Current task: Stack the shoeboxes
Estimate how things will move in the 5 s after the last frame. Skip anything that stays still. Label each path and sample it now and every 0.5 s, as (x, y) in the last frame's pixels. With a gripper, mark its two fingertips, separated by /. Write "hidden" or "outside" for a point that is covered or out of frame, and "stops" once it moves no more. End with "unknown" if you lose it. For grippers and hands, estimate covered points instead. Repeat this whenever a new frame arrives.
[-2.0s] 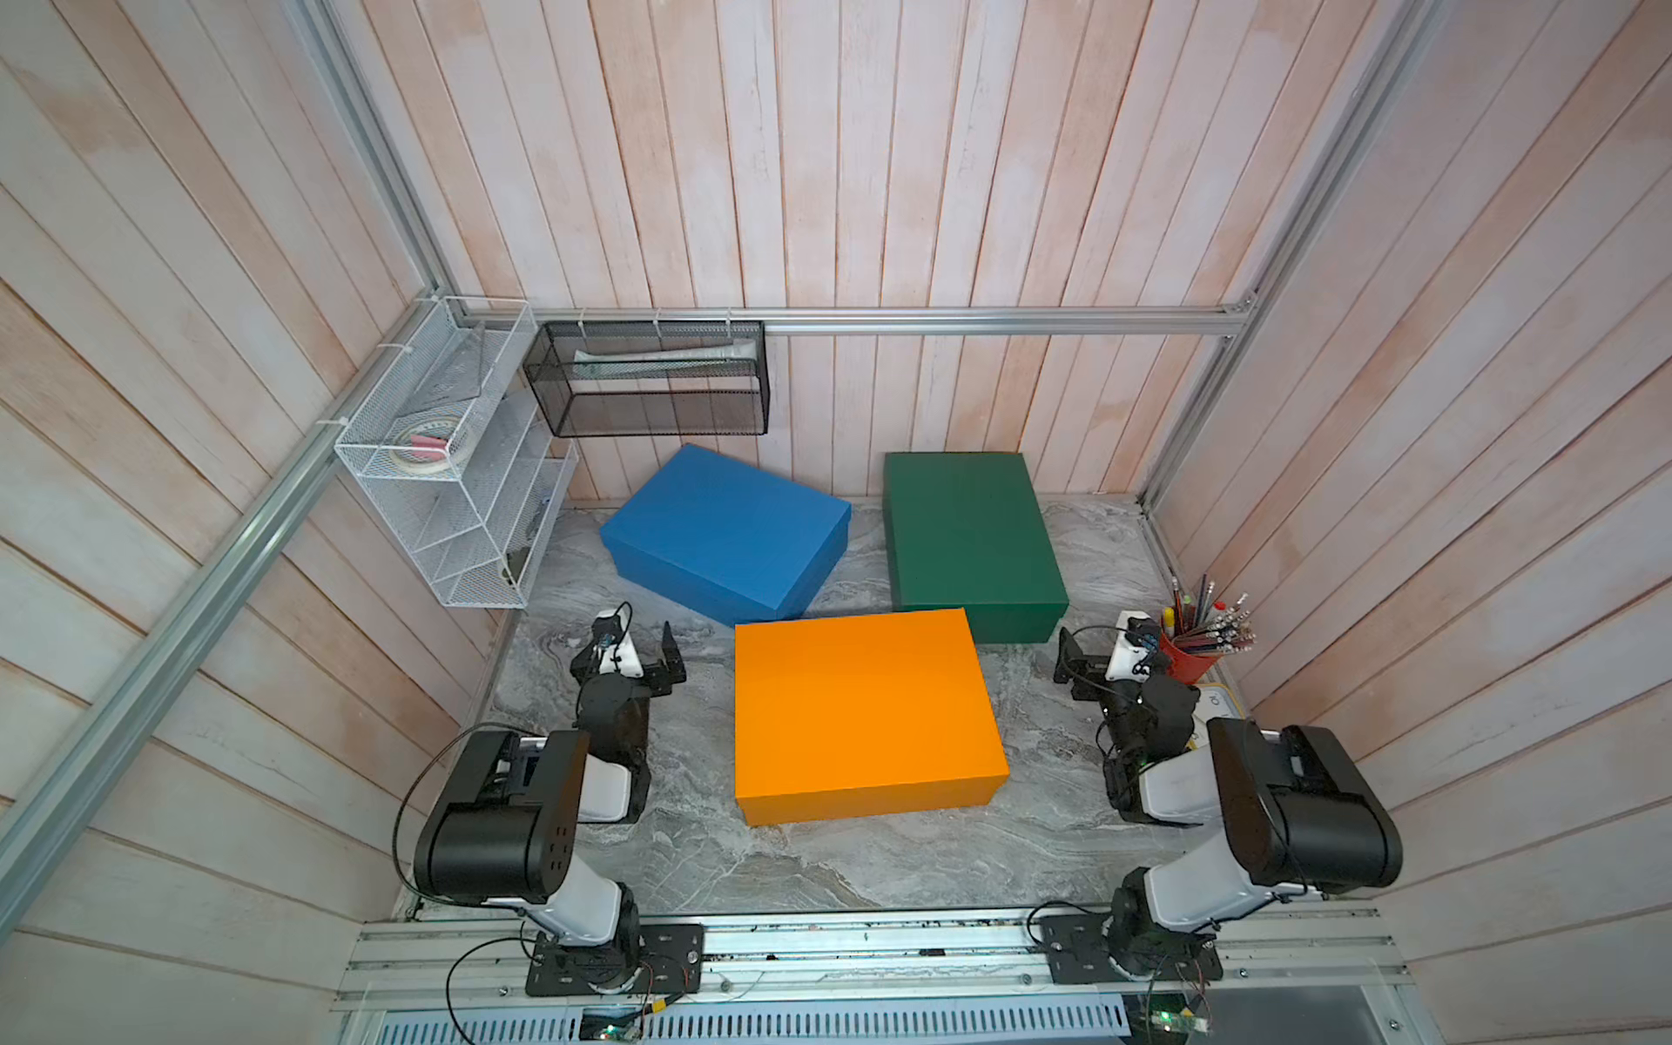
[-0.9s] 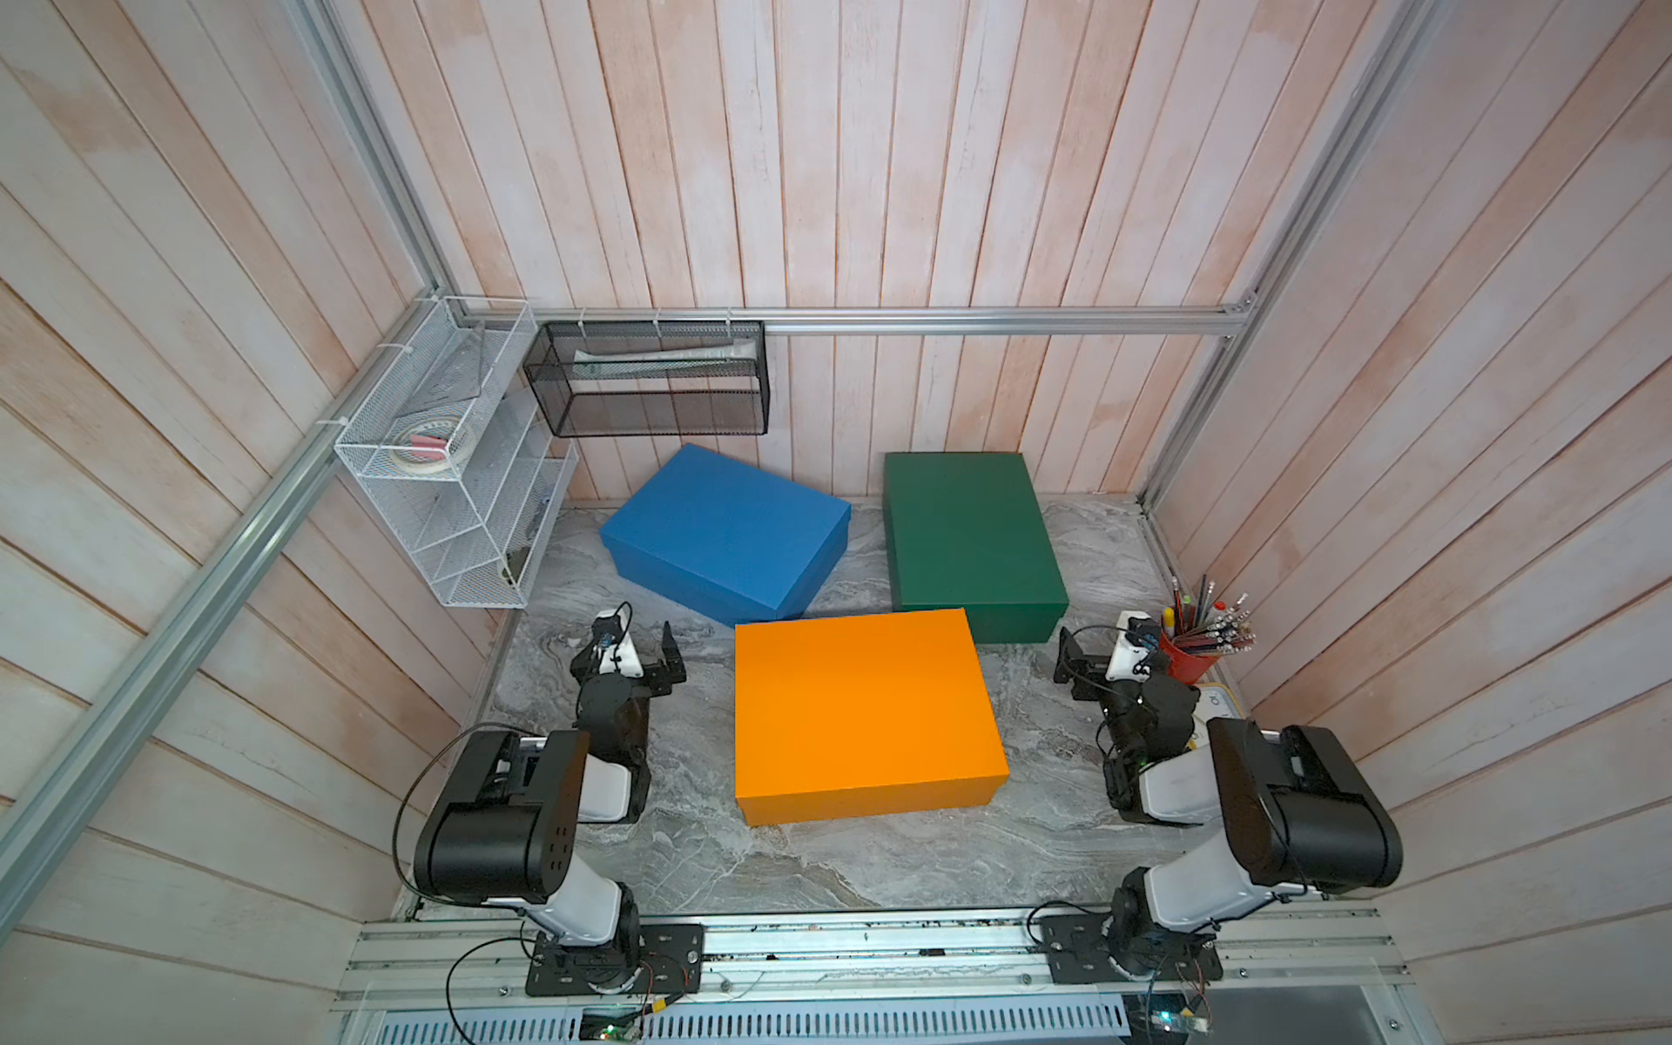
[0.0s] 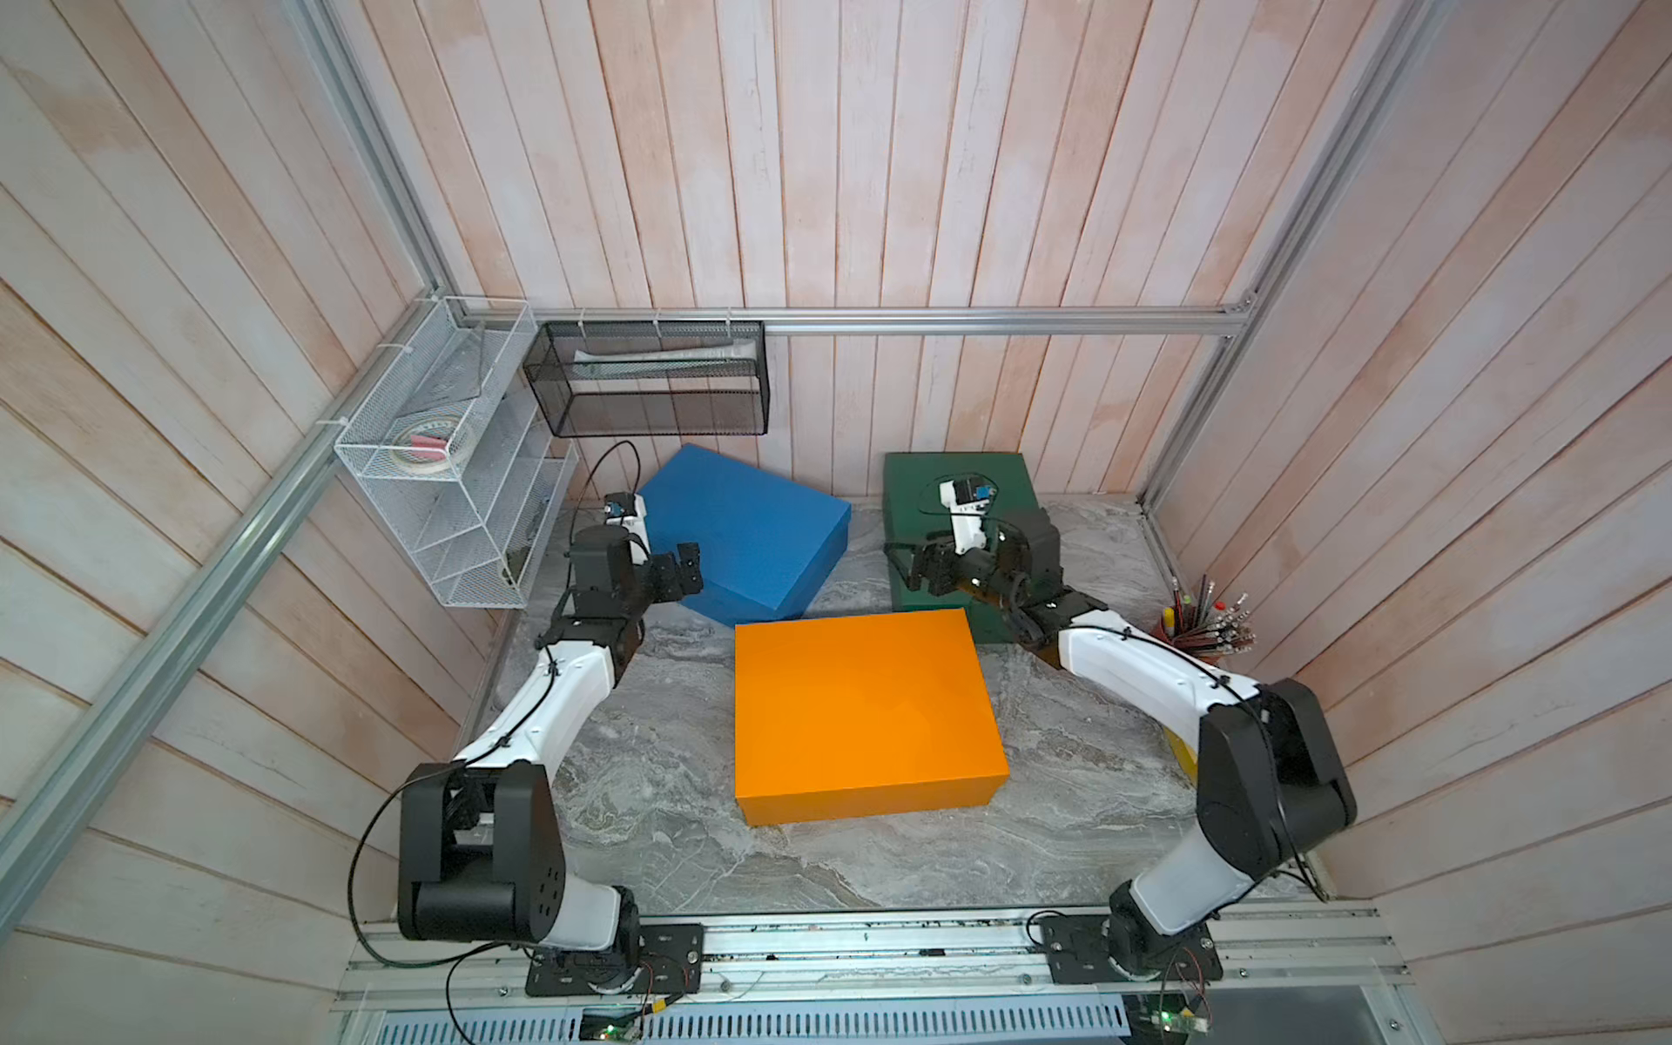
robot's left gripper: (634, 555)/(695, 547) (619, 529)/(679, 520) (598, 499)/(657, 488) (597, 503)/(654, 491) (592, 501)/(648, 489) (601, 520)/(656, 510) (607, 531)/(662, 523) (628, 542)/(683, 531) (612, 518)/(666, 506) (623, 531)/(673, 517) (636, 551)/(682, 533)
robot's right gripper: (887, 546)/(926, 536) (809, 557)/(843, 557) (785, 539)/(818, 539) (782, 542)/(816, 543) (779, 544)/(814, 546) (777, 546)/(811, 548) (783, 544)/(818, 546) (822, 530)/(863, 537) (827, 533)/(873, 542) (811, 540)/(856, 555) (809, 538)/(854, 553)

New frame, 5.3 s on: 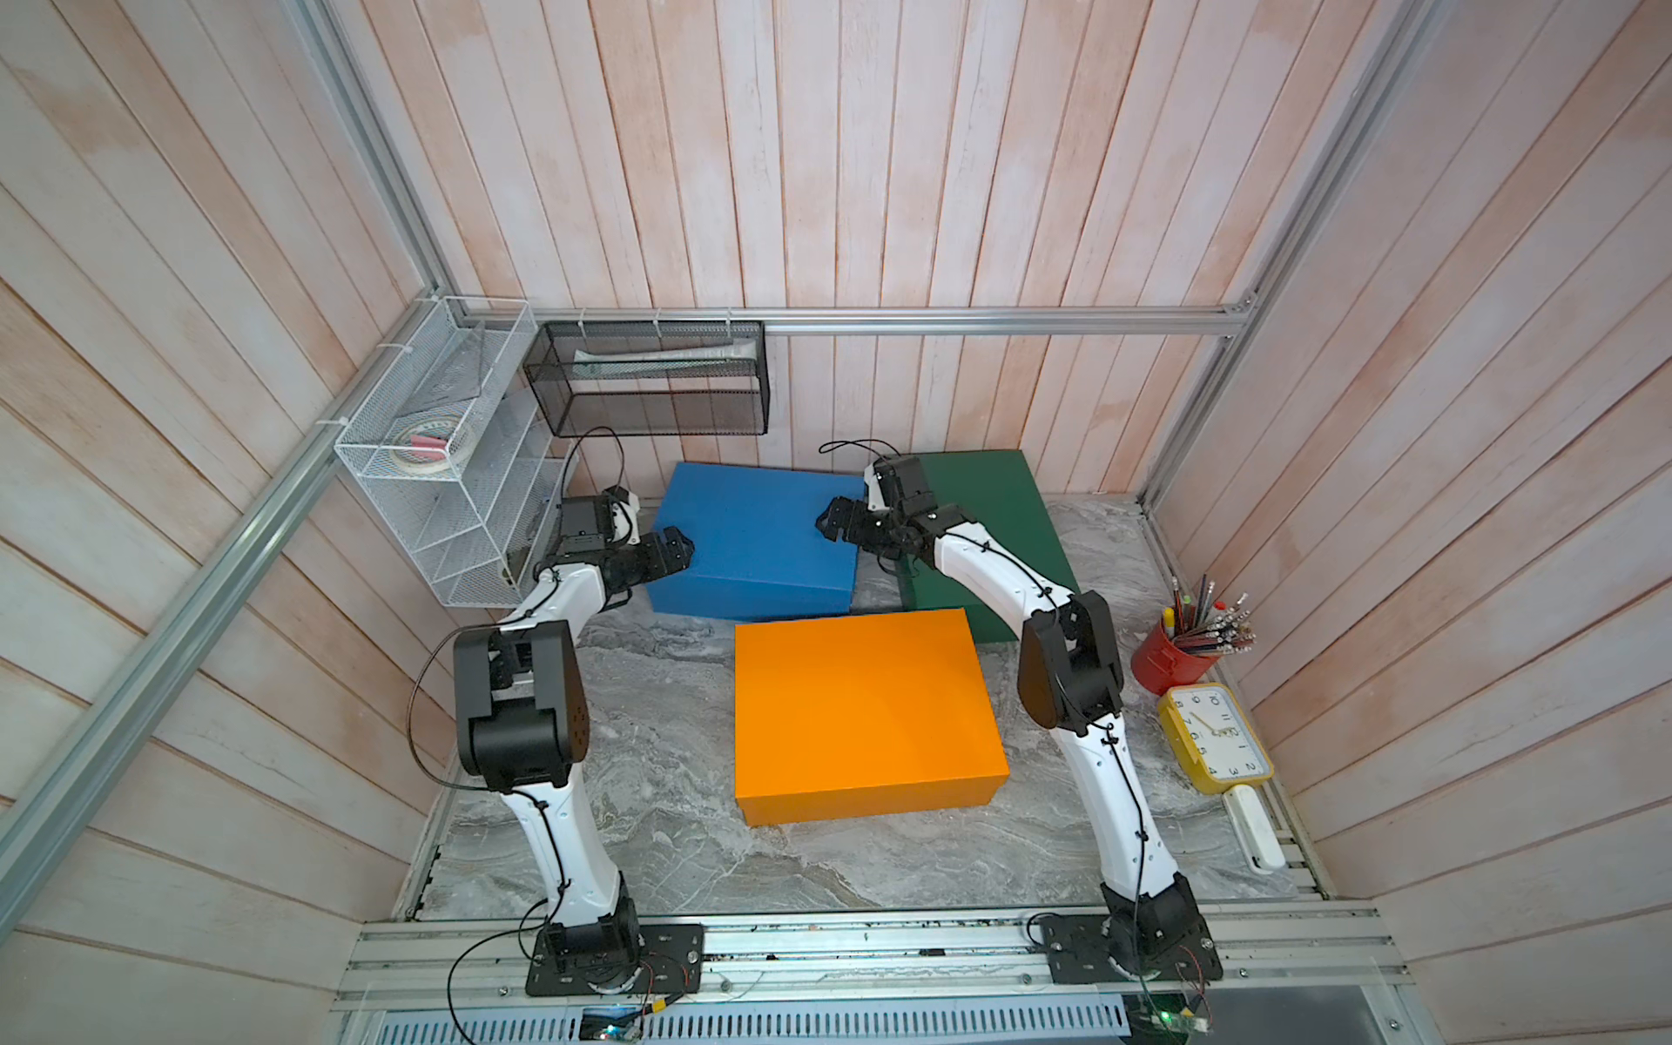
blue shoebox: (755, 541) (755, 541) (747, 543) (750, 529) (754, 517) (759, 509) (765, 513) (778, 517) (797, 530) (826, 561) (851, 600)
robot's left gripper: (643, 564)/(690, 546) (627, 553)/(671, 533) (648, 558)/(686, 537) (650, 556)/(688, 536) (655, 538)/(693, 519) (653, 530)/(691, 508) (659, 530)/(698, 505) (666, 522)/(709, 498) (679, 550)/(726, 527) (706, 596)/(759, 573) (730, 641)/(786, 618)
robot's right gripper: (816, 522)/(859, 537) (815, 530)/(857, 548) (808, 536)/(844, 559) (814, 520)/(843, 543) (828, 487)/(850, 509) (830, 471)/(849, 494) (837, 476)/(856, 499) (851, 483)/(869, 508) (872, 492)/(893, 514) (906, 531)/(931, 551) (937, 575)/(965, 594)

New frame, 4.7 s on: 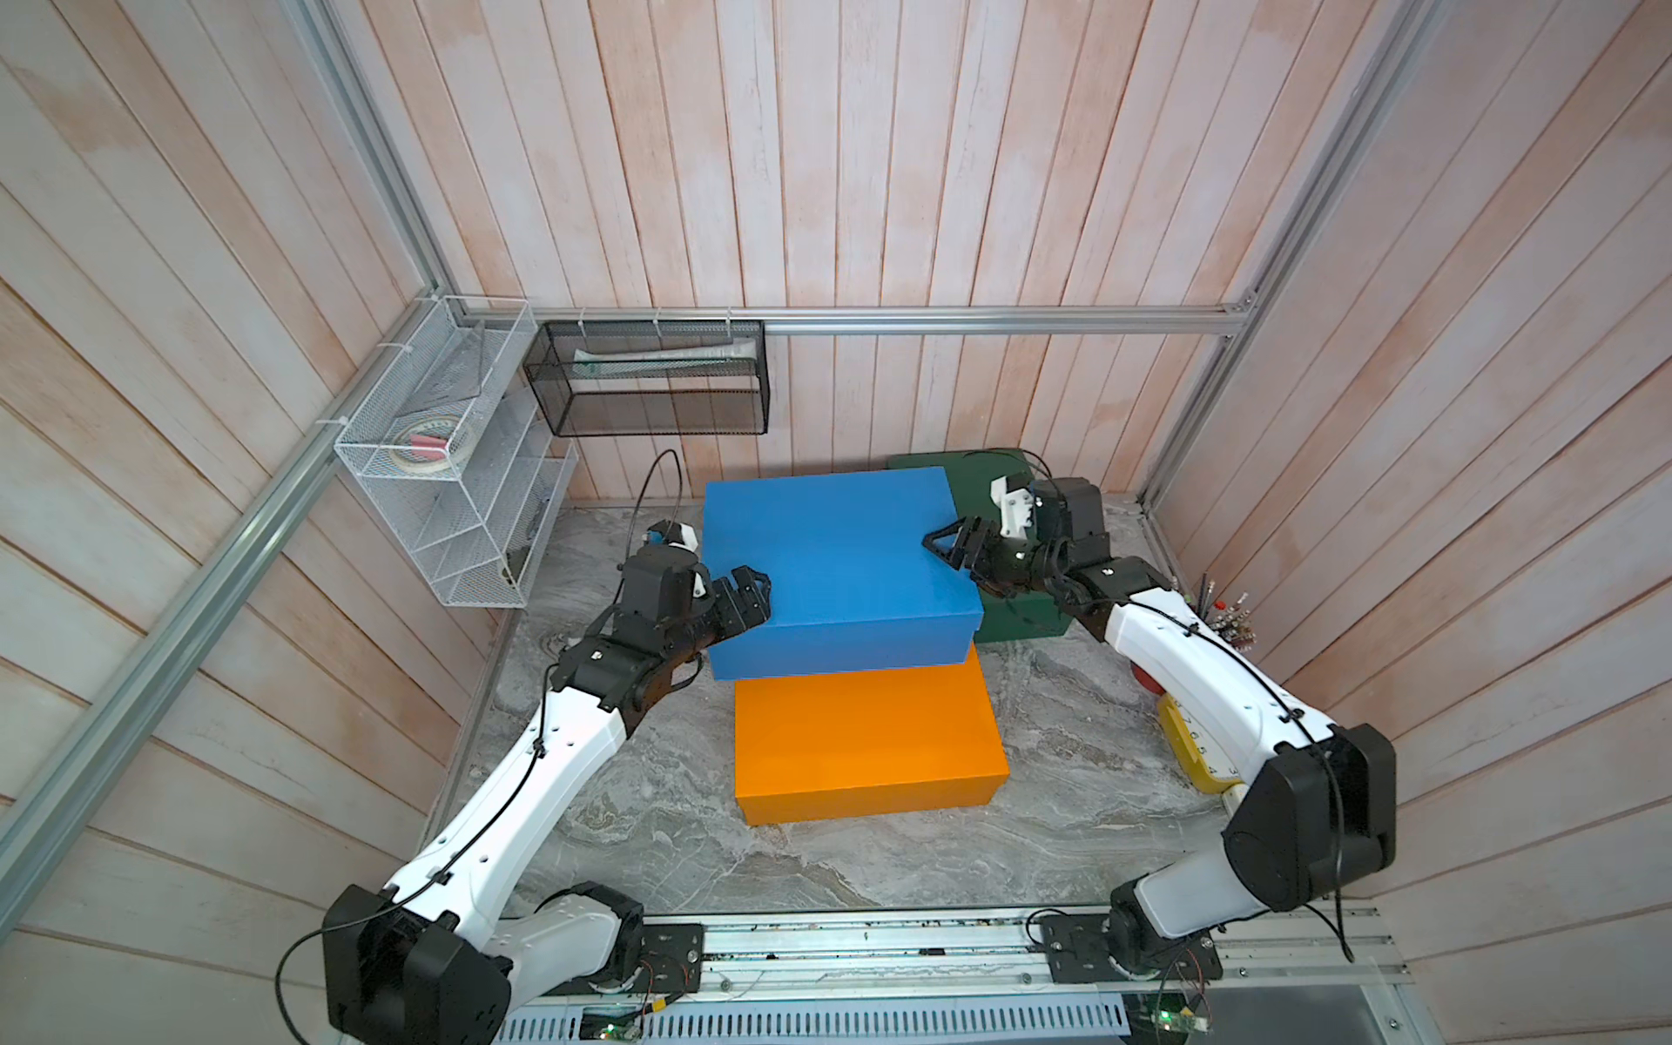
blue shoebox: (839, 575) (860, 617) (868, 638) (873, 654) (876, 666) (870, 674) stops
robot's left gripper: (717, 607)/(771, 584) (733, 650)/(791, 627) (735, 674)/(795, 651) (741, 694)/(803, 673) (741, 709)/(805, 688) (735, 714)/(804, 697) (731, 703)/(800, 688) (726, 700)/(793, 685) (719, 710)/(785, 699) (706, 690)/(771, 678) (712, 670)/(776, 658)
robot's right gripper: (921, 542)/(947, 561) (942, 582)/(970, 600) (951, 605)/(980, 622) (959, 624)/(989, 640) (961, 634)/(991, 649) (961, 644)/(992, 660) (955, 648)/(993, 665) stops

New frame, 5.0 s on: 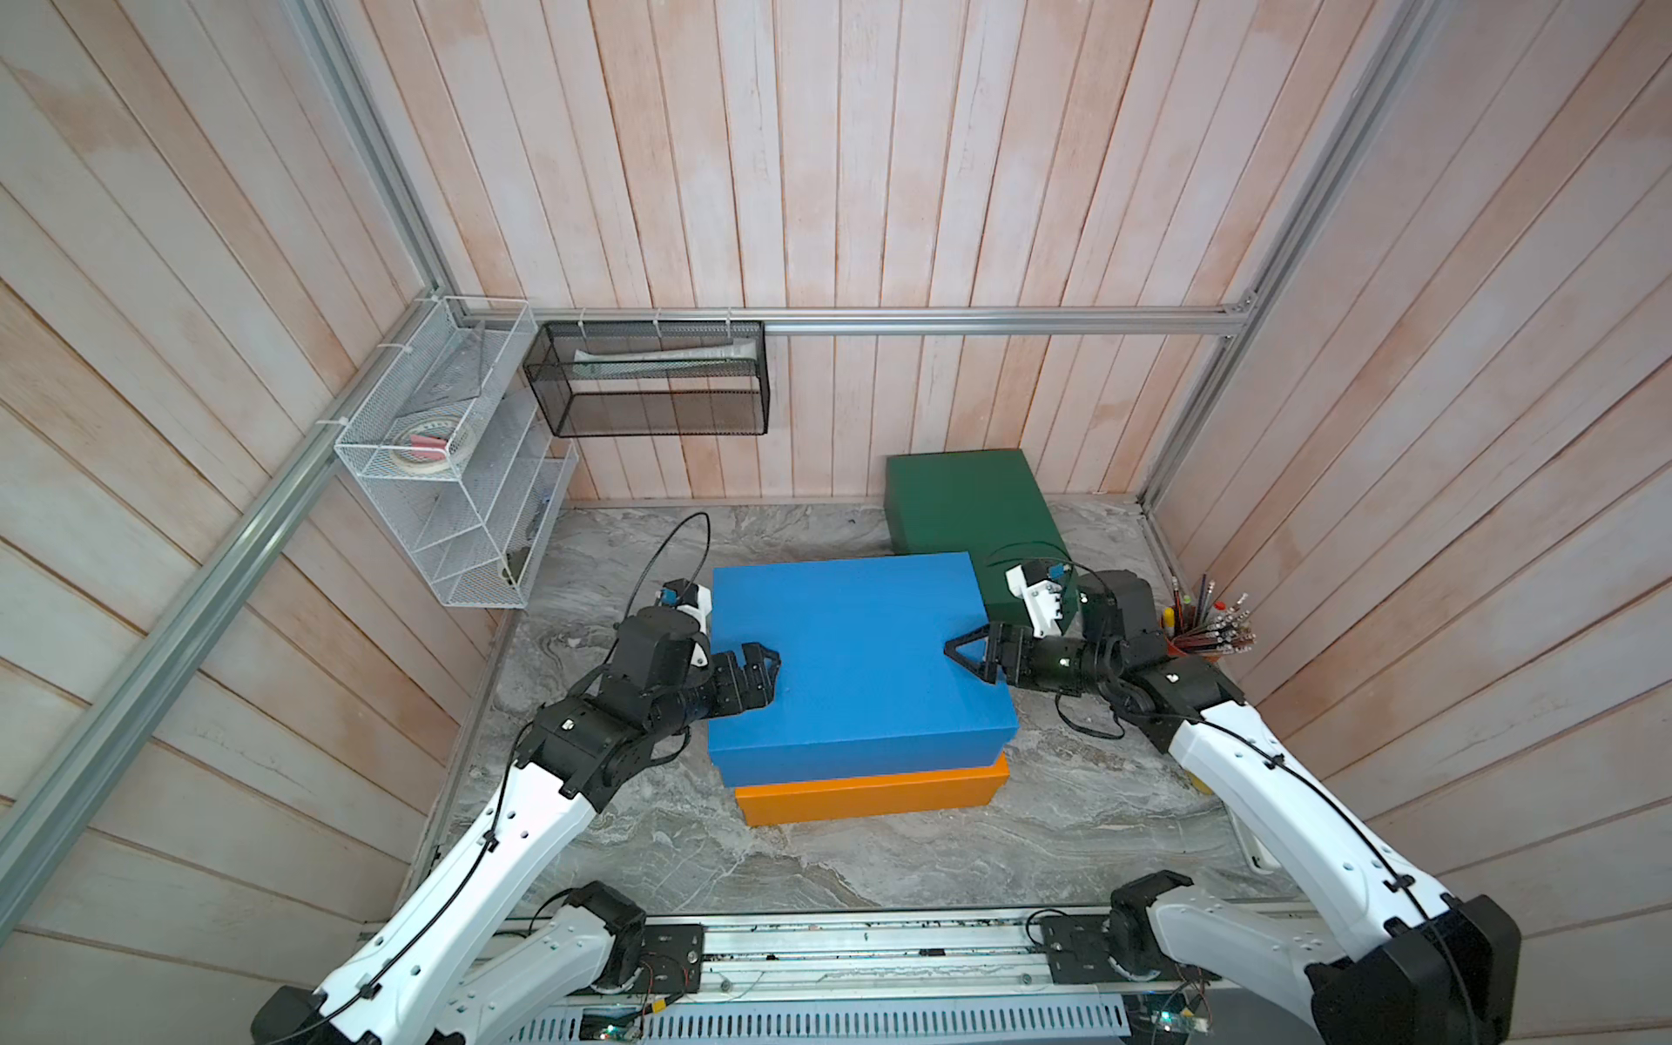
robot's left gripper: (712, 670)/(776, 658) (712, 660)/(772, 646) (726, 658)/(785, 648) (718, 655)/(776, 644) (713, 653)/(771, 644) (710, 636)/(770, 628) (719, 651)/(776, 642) (726, 661)/(782, 652) (718, 660)/(778, 652) (721, 655)/(781, 648) (685, 604)/(748, 593)
robot's right gripper: (949, 650)/(984, 658) (953, 652)/(995, 659) (963, 643)/(1009, 647) (965, 638)/(1012, 643) (985, 631)/(1037, 637) (1001, 623)/(1037, 630) (976, 657)/(1004, 663) (982, 660)/(1011, 667) (985, 660)/(1014, 667) (981, 665)/(1013, 673) (1028, 609)/(1077, 632)

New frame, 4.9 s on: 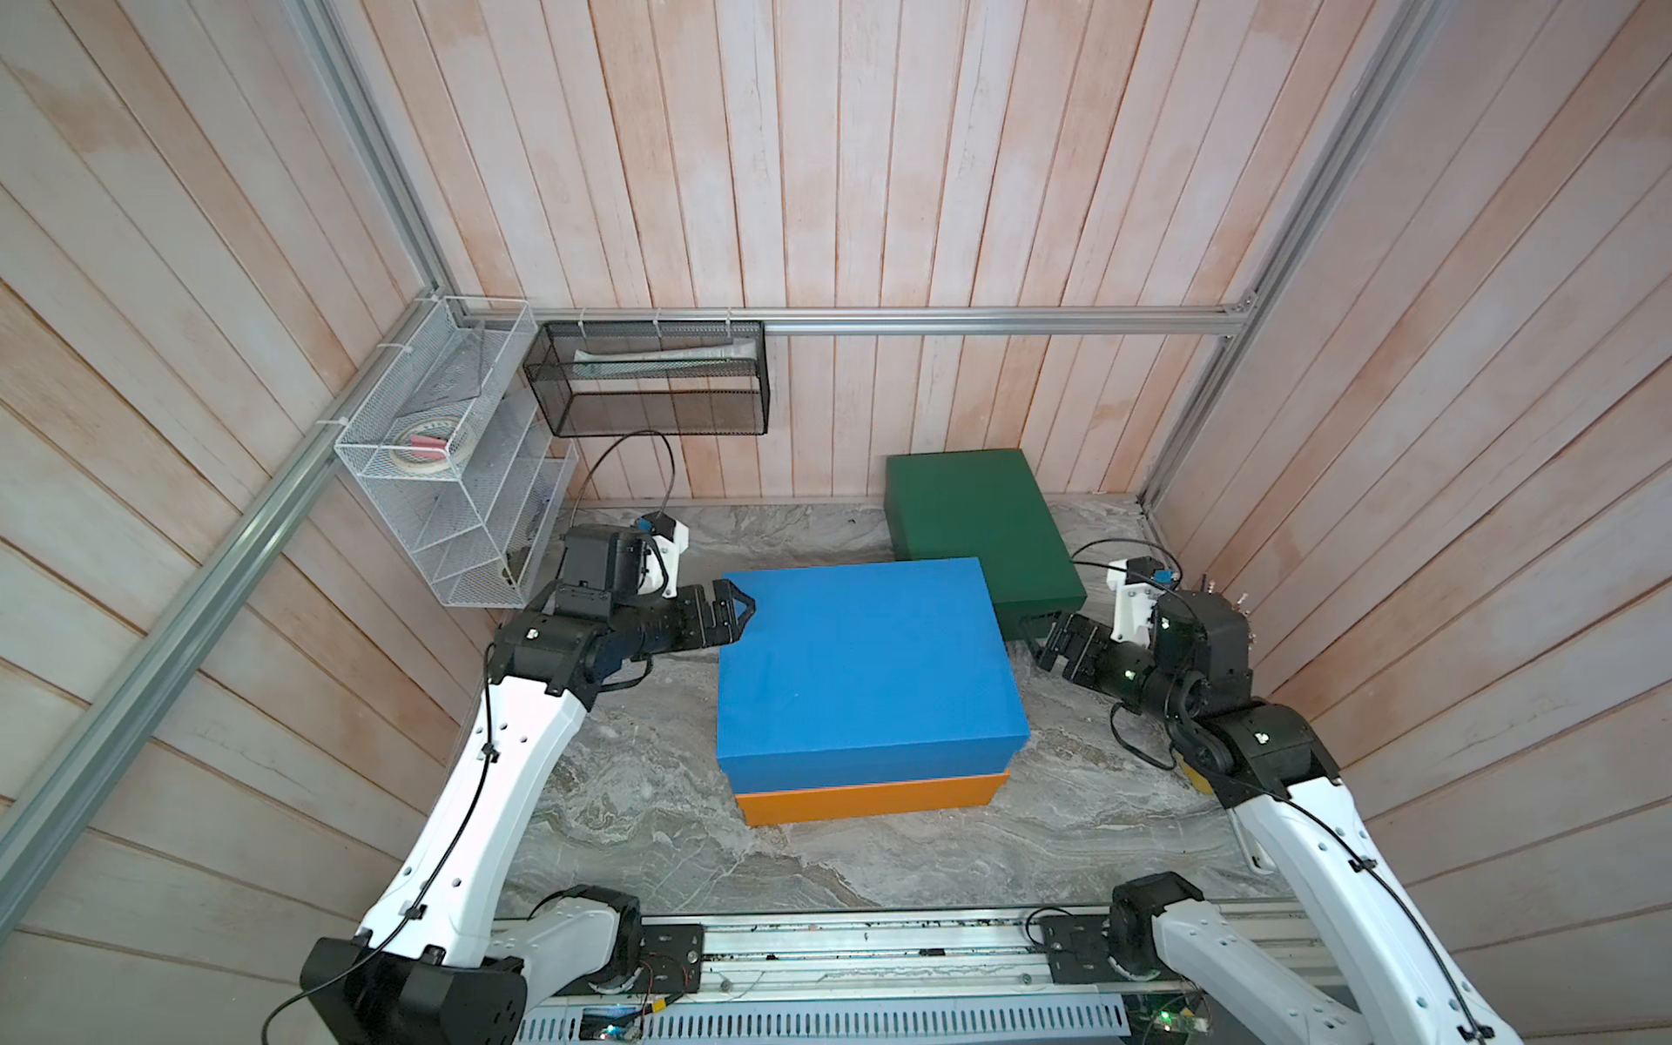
robot's left gripper: (691, 617)/(753, 606) (663, 579)/(720, 560) (666, 622)/(709, 595) (664, 621)/(708, 591) (629, 641)/(680, 607) (672, 679)/(721, 646) (678, 699)/(726, 665) (683, 718)/(732, 683) (678, 733)/(727, 696) (657, 732)/(708, 693) (651, 734)/(700, 695)
robot's right gripper: (1021, 620)/(1070, 640) (1023, 598)/(1060, 635) (1006, 636)/(1025, 667) (1004, 644)/(1018, 670) (1000, 665)/(1016, 685) (999, 694)/(1016, 711) (1002, 708)/(1019, 724) (1005, 713)/(1023, 729) (999, 715)/(1017, 730) (1020, 698)/(1045, 720) (1015, 720)/(1034, 742)

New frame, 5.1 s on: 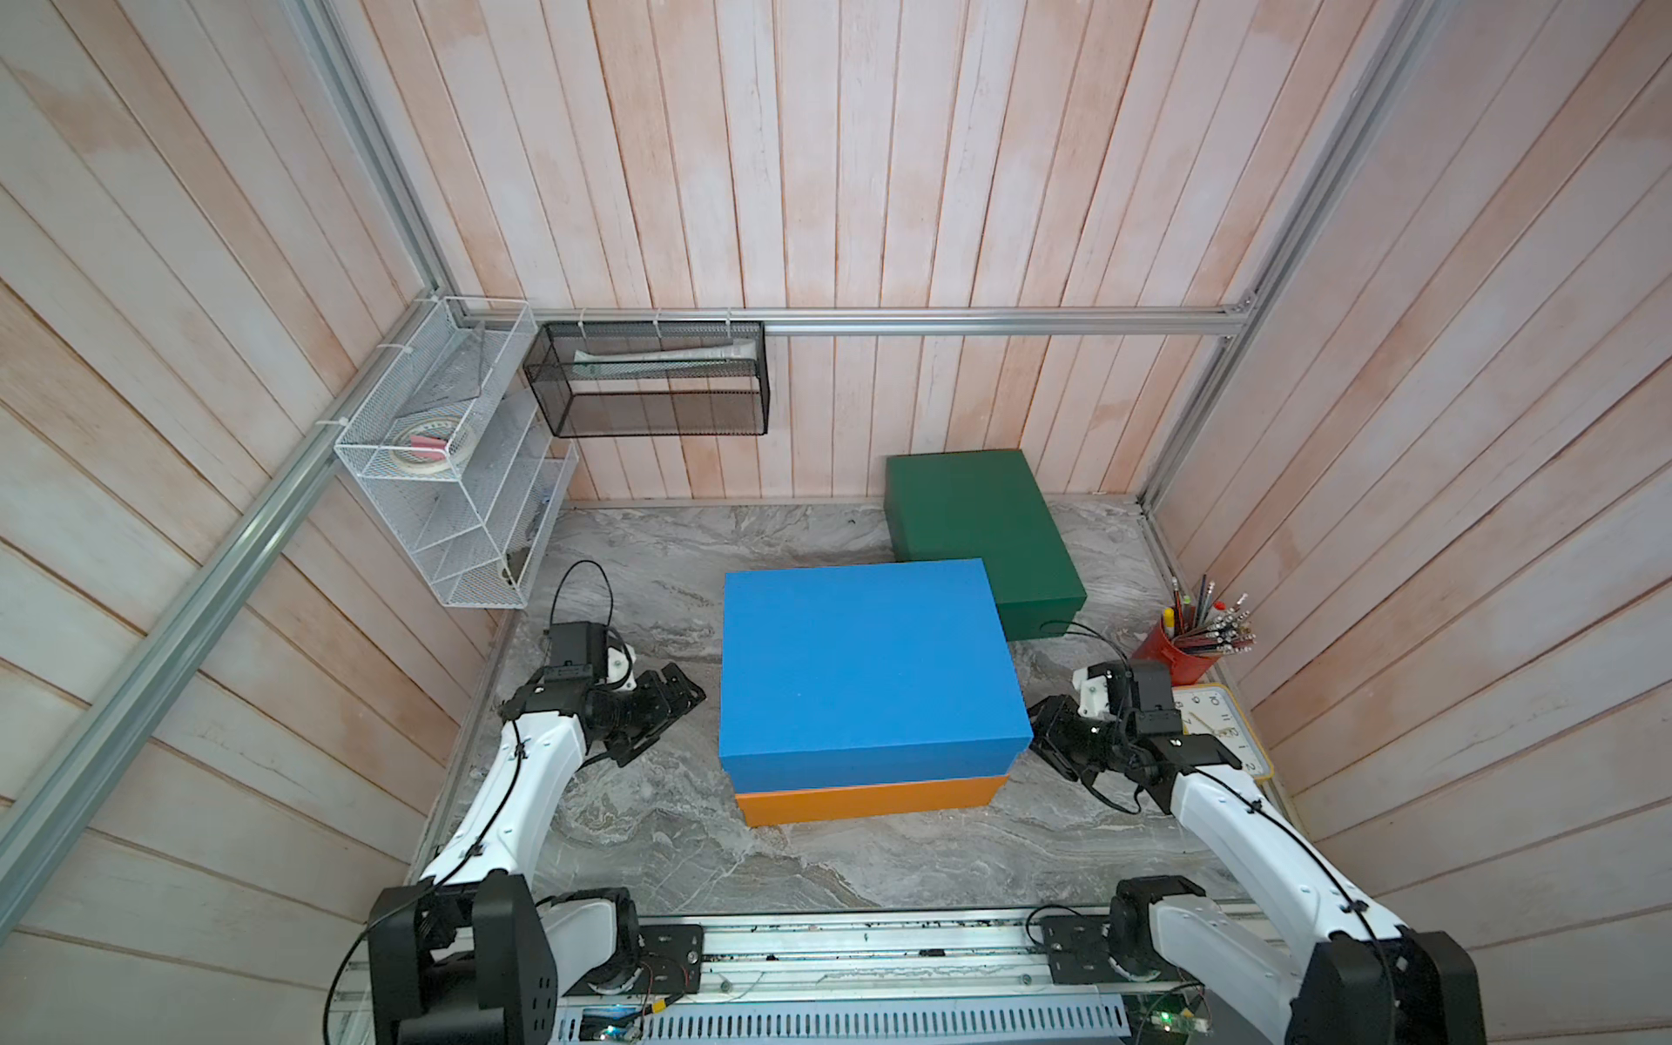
green shoebox: (980, 543) (980, 543) (978, 539) (977, 538) (977, 538) (977, 538) (965, 536) (926, 538) (905, 539) (891, 541) (866, 541)
robot's left gripper: (659, 733)/(703, 695) (706, 738)/(737, 709) (704, 713)/(735, 685) (657, 649)/(700, 618) (653, 590)/(700, 566) (659, 552)/(710, 535) (659, 553)/(709, 539) (660, 547)/(709, 534) (668, 545)/(714, 528) (687, 538)/(732, 520) (702, 541)/(742, 520)
robot's right gripper: (1011, 720)/(1029, 741) (978, 719)/(995, 737) (965, 705)/(981, 723) (1005, 667)/(1035, 689) (1055, 539)/(1098, 569) (1018, 496)/(1052, 523) (994, 474)/(1024, 494) (959, 478)/(979, 493) (934, 485)/(955, 502) (944, 478)/(967, 498) (896, 492)/(919, 512)

